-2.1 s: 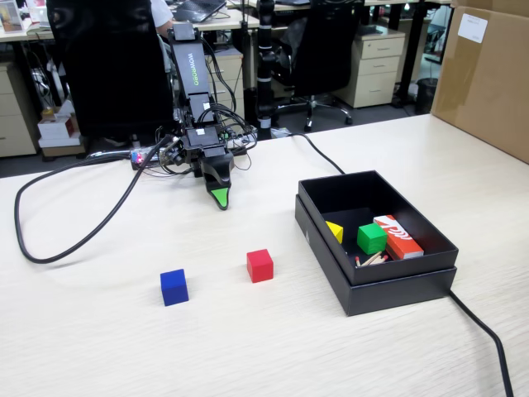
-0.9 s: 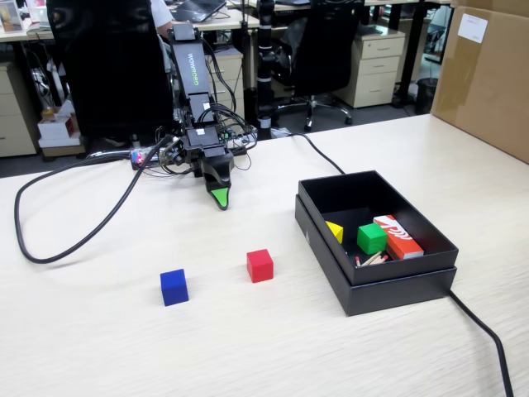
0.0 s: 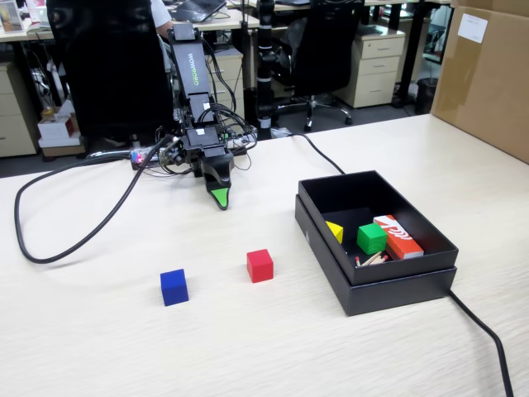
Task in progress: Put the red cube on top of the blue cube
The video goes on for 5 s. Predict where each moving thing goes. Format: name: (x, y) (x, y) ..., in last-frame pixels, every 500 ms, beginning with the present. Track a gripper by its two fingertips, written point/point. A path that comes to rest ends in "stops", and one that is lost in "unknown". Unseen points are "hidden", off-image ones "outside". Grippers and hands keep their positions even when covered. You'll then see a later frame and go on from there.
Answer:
black robot gripper: (224, 208)/(227, 185) (224, 208)/(227, 185) (224, 208)/(227, 185) (225, 208)/(230, 183) (229, 209)/(238, 195) (242, 215)/(252, 209) (250, 246)/(261, 245) (251, 254)/(262, 256) (252, 263)/(263, 267) (254, 263)/(262, 268) (257, 262)/(263, 267)

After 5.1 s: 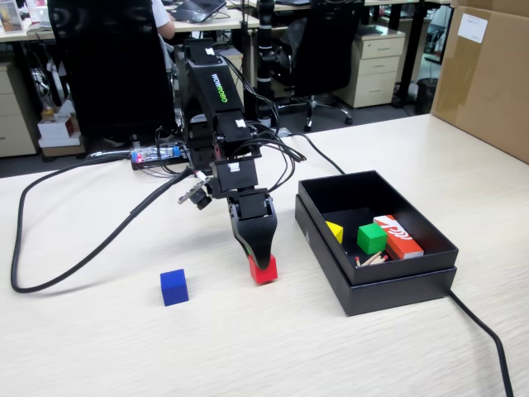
red cube: (263, 268) (247, 246) (205, 246) (162, 245) (173, 253) (175, 260) (174, 261) stops
black robot gripper: (257, 262)/(264, 267) (243, 241)/(246, 246) (202, 240)/(200, 245) (161, 238)/(155, 243) (171, 246)/(166, 251) (173, 253)/(169, 258) (172, 255)/(168, 260) (172, 255)/(168, 261) (172, 255)/(167, 259) (172, 254)/(166, 257) (171, 251)/(163, 254)

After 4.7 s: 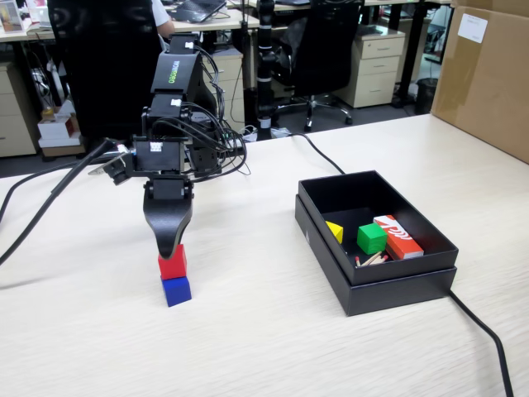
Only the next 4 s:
black robot gripper: (172, 254)/(166, 257) (170, 249)/(161, 251) (195, 237)/(194, 232) (220, 224)/(226, 214) (228, 215)/(234, 198) (226, 211)/(228, 189) stops

